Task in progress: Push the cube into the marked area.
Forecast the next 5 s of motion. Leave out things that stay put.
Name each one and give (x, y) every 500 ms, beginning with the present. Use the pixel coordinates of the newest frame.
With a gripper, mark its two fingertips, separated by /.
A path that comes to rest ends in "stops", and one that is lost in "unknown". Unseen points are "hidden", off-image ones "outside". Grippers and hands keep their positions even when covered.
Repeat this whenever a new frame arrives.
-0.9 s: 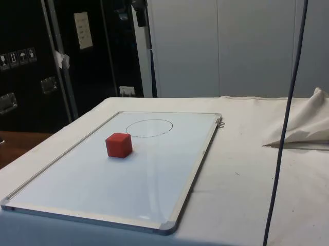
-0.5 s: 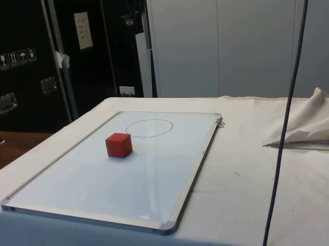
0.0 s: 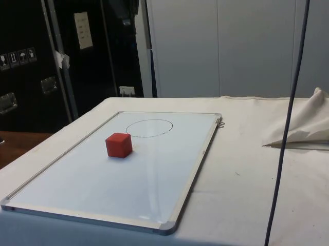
red cube: (119, 146) (119, 146) (119, 146) (119, 146) (119, 146) (119, 146) (119, 146) (120, 144) (125, 139) (129, 134) (134, 129)
black robot gripper: (129, 35)/(131, 33) (117, 49)/(119, 48) (102, 73)/(103, 71) (89, 100)/(90, 98) (86, 126)/(87, 124) (91, 148)/(93, 146) (99, 161)/(101, 159) (107, 163)/(108, 161) (113, 154)/(115, 152) (120, 145)/(121, 143) (125, 136)/(126, 135)

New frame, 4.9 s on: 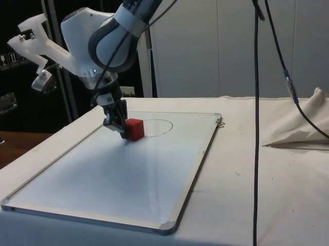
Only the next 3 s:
red cube: (133, 129) (137, 126) (142, 124) (146, 121) stops
black robot gripper: (125, 137)/(126, 136) (123, 132)/(124, 130) (121, 126)/(122, 124) (119, 120)/(120, 118) (111, 123)/(113, 121) (107, 126)/(109, 124) (105, 124)/(106, 123)

